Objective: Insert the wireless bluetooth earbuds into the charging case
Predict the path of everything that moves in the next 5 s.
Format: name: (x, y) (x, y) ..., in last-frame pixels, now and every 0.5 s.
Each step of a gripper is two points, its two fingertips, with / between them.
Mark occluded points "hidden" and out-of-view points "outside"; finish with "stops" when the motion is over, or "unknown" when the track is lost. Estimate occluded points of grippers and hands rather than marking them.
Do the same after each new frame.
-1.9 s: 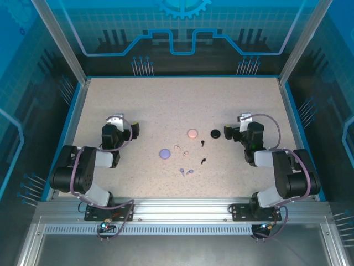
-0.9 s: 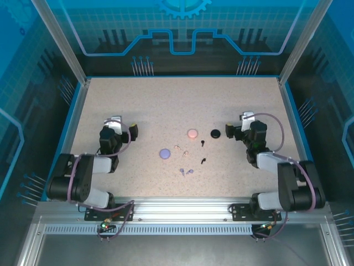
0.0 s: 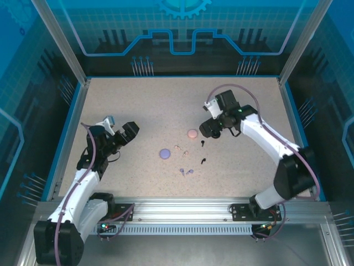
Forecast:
black round charging case: (215, 134) (215, 134) (215, 134) (215, 134) (215, 134) hidden (194, 133) hidden hidden hidden hidden
robot's left gripper: (127, 134)/(137, 125) (128, 137)/(138, 128) (128, 139)/(138, 129) (130, 140)/(140, 130) (131, 140)/(141, 131) (138, 141)/(147, 131) (168, 133)/(174, 127) (184, 135)/(189, 131) (191, 136)/(194, 133) (191, 137)/(193, 136) (190, 133)/(191, 133)
robot's right gripper: (204, 130)/(220, 119) (207, 134)/(218, 121) (209, 138)/(217, 127) (212, 139)/(219, 130) (214, 137)/(219, 131) (214, 134)/(219, 128) (196, 136)/(200, 127) (190, 137)/(194, 128) (189, 138)/(192, 129) (189, 140)/(192, 130) (190, 141)/(199, 121)

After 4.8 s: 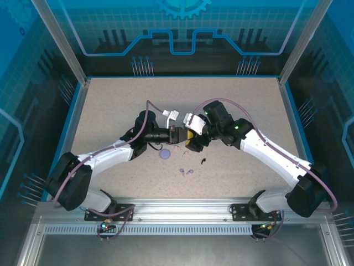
robot's left gripper: (191, 136)/(193, 136) (184, 131)/(185, 132) (180, 132)/(181, 135) (180, 135)/(181, 138) (180, 135)/(181, 138) (180, 136)/(181, 139) (180, 134)/(181, 141) (181, 135)/(182, 141) stops
robot's right gripper: (187, 143)/(194, 125) (198, 141)/(208, 121) (195, 143)/(198, 126) (187, 141)/(186, 128) (184, 141)/(184, 132) (183, 138)/(183, 133) (184, 138)/(183, 133) (184, 137)/(184, 133) (183, 139)/(183, 135) (183, 139)/(183, 134) (184, 141)/(184, 131)

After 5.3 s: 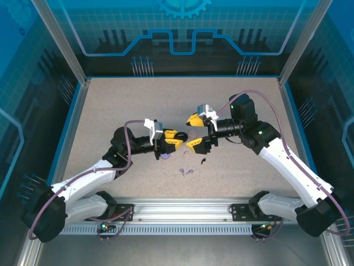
black round charging case: (181, 137) (181, 137) (181, 137) (181, 136) (182, 137) (180, 136) (177, 135) (176, 135) stops
robot's right gripper: (187, 144)/(187, 125) (183, 142)/(185, 125) (183, 137)/(186, 121) (183, 135)/(187, 119) (184, 131)/(189, 116) (197, 124)/(204, 111) (204, 145)/(216, 145) (198, 149)/(208, 149) (197, 142)/(206, 141) (199, 143)/(206, 143) (201, 143)/(205, 142)

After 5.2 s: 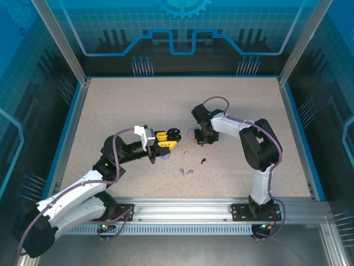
black round charging case: (174, 135) (175, 138) (179, 139) (184, 139) (185, 139) (185, 139) (185, 139) (185, 138) (180, 136) (175, 134) (175, 134)
black earbud: (202, 143) (201, 141) hidden (191, 132) (183, 136) (183, 138) hidden (184, 140) (179, 138) (174, 136) (175, 136)
robot's left gripper: (174, 137)/(176, 141) (175, 140)/(177, 144) (179, 140)/(181, 143) (185, 140)/(187, 143) (186, 141)/(187, 144) (186, 141)/(187, 144) (186, 141)/(187, 144) (186, 140)/(187, 144) (180, 136)/(181, 139) (176, 136)/(177, 140) (176, 136)/(177, 140)
robot's right gripper: (202, 143)/(205, 142) (201, 139)/(204, 139) (202, 128)/(205, 127) (190, 134)/(193, 131) (184, 135)/(187, 132) (183, 136)/(186, 133) (182, 139)/(185, 134) (186, 130)/(196, 120) (211, 137)/(223, 138) (202, 160)/(215, 159) (203, 159)/(211, 158)

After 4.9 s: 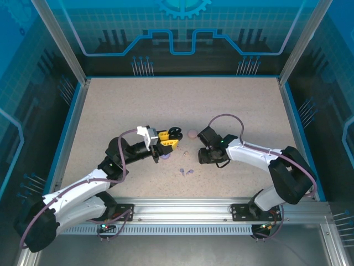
black round charging case: (175, 134) (175, 134) (175, 134) (176, 134) (175, 134) (175, 134) (174, 135) (174, 135) (174, 135) (179, 135) (184, 136)
black earbud: (175, 136) (175, 136) (175, 136) (175, 136) (175, 136) (174, 137) (173, 137) (173, 137) (174, 137) (178, 138) (183, 138)
black earbud: hidden hidden hidden (212, 162) (212, 162) (212, 162) (211, 162) (210, 163) (208, 159) (201, 147) (195, 135)
robot's left gripper: (176, 136)/(177, 140) (176, 136)/(177, 140) (176, 136)/(177, 140) (176, 136)/(178, 140) (176, 136)/(178, 139) (175, 137)/(177, 140) (175, 137)/(176, 141) (174, 137)/(176, 140) (174, 137)/(176, 140) (178, 137)/(179, 140) (185, 139)/(187, 142)
robot's right gripper: (203, 158)/(212, 158) (204, 159)/(209, 158) (205, 159)/(209, 158) (212, 160)/(215, 160) (216, 157)/(223, 158) (211, 158)/(218, 159) (209, 160)/(214, 161) (210, 161)/(213, 161) (208, 157)/(210, 157) (205, 133)/(207, 133) (198, 124)/(200, 123)

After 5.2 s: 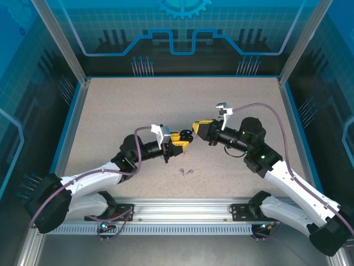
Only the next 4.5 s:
robot's right gripper: (194, 124)/(196, 123) (191, 128)/(192, 126) (191, 129)/(192, 128) (191, 130)/(192, 128) (190, 130)/(192, 129) (190, 132)/(192, 130) (190, 134)/(196, 129) (191, 130)/(201, 123) (182, 136)/(188, 128) (189, 131)/(201, 122)

